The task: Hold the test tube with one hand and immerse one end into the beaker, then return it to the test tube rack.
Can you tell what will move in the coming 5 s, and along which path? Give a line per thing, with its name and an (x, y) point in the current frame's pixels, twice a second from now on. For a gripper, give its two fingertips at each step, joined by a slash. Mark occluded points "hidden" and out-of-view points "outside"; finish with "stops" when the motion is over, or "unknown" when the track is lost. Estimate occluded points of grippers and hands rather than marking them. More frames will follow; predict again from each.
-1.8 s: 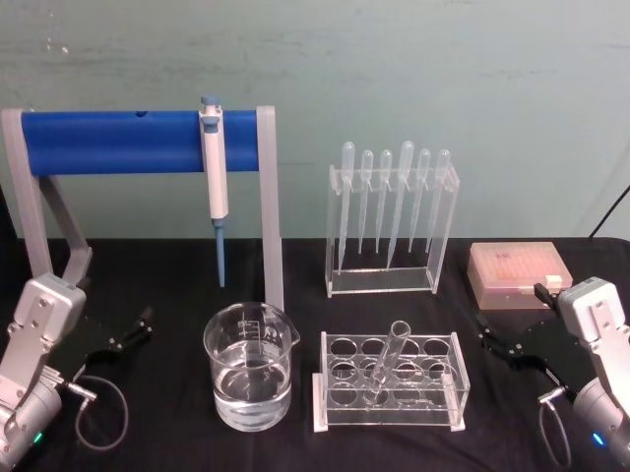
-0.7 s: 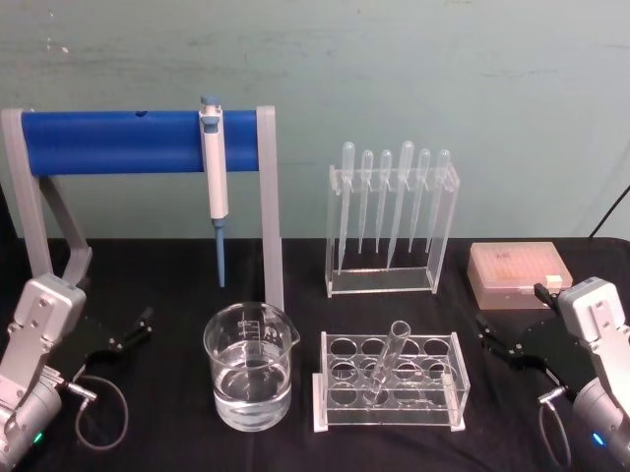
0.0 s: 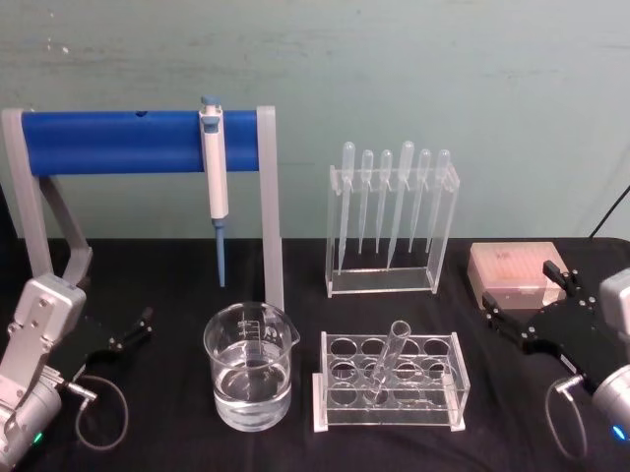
clear glass test tube: (387, 362) (387, 362) (387, 362) (387, 362) (387, 362) (387, 362) (387, 362) (389, 355) (389, 335) (385, 302) (373, 281)
robot's right gripper: (488, 300)/(545, 269) (476, 355)/(523, 310) (432, 392)/(466, 336) (379, 382)/(410, 324) (359, 377)/(389, 319) (362, 370)/(387, 323) (371, 356)/(381, 336) (374, 353)/(381, 339) (379, 326)/(386, 312) (371, 290)/(378, 276) (360, 268)/(368, 253)

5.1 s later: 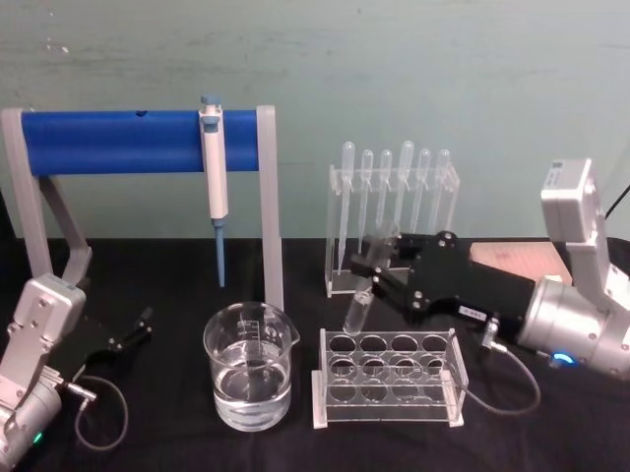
clear glass test tube: (371, 276) (336, 250) (305, 260) (275, 271) (262, 289) (259, 309) (257, 319) (257, 326) stops
robot's right gripper: (355, 261)/(363, 247) (320, 234)/(328, 220) (269, 228)/(277, 213) (246, 253)/(253, 239) (245, 279)/(251, 266) (241, 301)/(247, 287) (238, 320)/(244, 306) stops

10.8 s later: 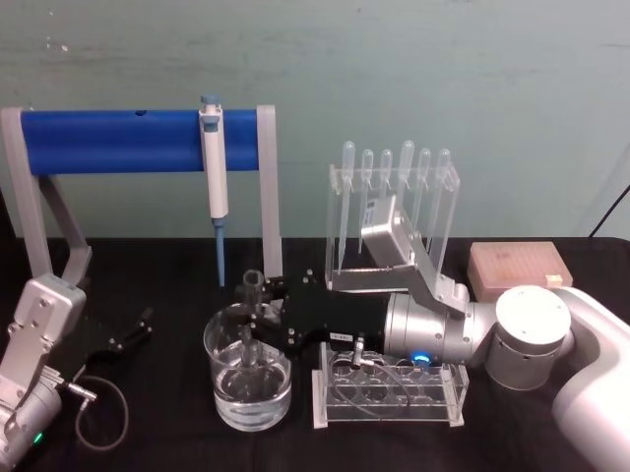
clear glass test tube: (251, 320) (250, 295) (252, 275) (257, 258) (275, 249) (315, 261) (368, 288) (386, 301) (395, 310) (402, 319) (399, 328)
robot's right gripper: (234, 313)/(239, 298) (231, 284)/(236, 268) (235, 263)/(240, 247) (237, 246)/(242, 229) (251, 236)/(256, 219) (296, 244)/(302, 226) (345, 277)/(352, 259) (388, 299)/(395, 283) (394, 303)/(402, 288) (388, 307)/(396, 293) (385, 317)/(392, 303)

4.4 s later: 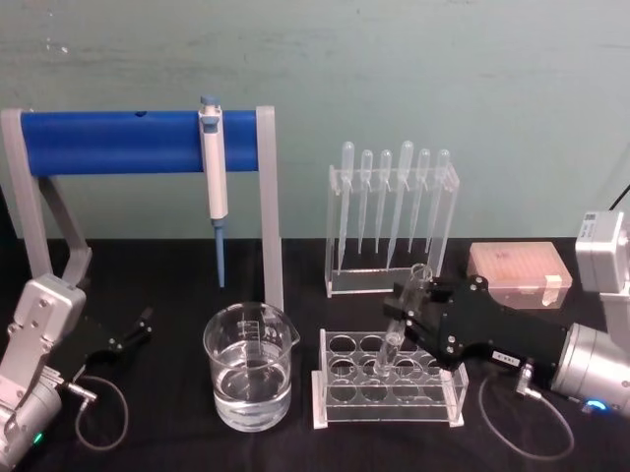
clear glass test tube: (403, 318) (399, 326) (395, 336) (391, 344) (387, 349) (386, 352) (384, 361) stops
robot's right gripper: (389, 305)/(396, 291) (386, 314)/(394, 300) (380, 324)/(387, 311) (377, 334)/(384, 321) (372, 340)/(379, 327) (371, 342)/(380, 325) (362, 355)/(385, 312) (352, 356)/(382, 296) (362, 308)/(400, 244) (459, 280)/(521, 249) (486, 305)/(548, 287)

